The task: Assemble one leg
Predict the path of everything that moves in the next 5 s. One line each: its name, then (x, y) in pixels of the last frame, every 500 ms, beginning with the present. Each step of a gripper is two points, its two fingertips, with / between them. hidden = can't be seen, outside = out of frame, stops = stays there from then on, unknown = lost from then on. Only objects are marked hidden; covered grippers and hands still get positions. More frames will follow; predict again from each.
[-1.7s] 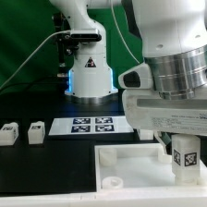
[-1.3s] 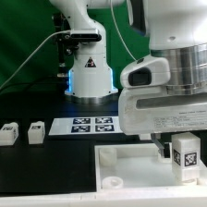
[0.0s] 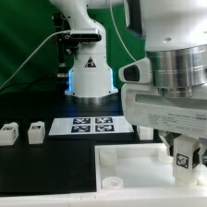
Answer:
gripper: (179, 157)/(197, 161) (182, 157)/(191, 164) (177, 156)/outside (170, 161)/outside (168, 162)/outside (178, 160)/(199, 159) (178, 158)/(195, 163) (184, 158)/(191, 164) (181, 153)/(202, 166) (175, 154)/outside (169, 159)/outside

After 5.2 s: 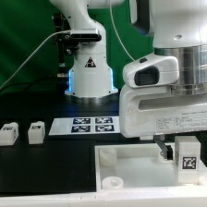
gripper: (172, 159)/outside (180, 157)/(200, 158) (183, 156)/(197, 163) (190, 156)/(192, 162) (185, 154)/(202, 165) (175, 154)/outside (164, 159)/outside (176, 158)/(198, 158) (176, 156)/(193, 160) (185, 155)/(190, 161) (187, 154)/(185, 162)

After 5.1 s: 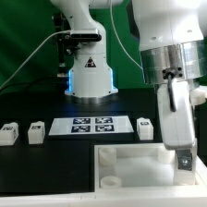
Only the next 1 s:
gripper: (187, 153)/(186, 164) (187, 143)/(200, 156) (190, 133)/(204, 143)

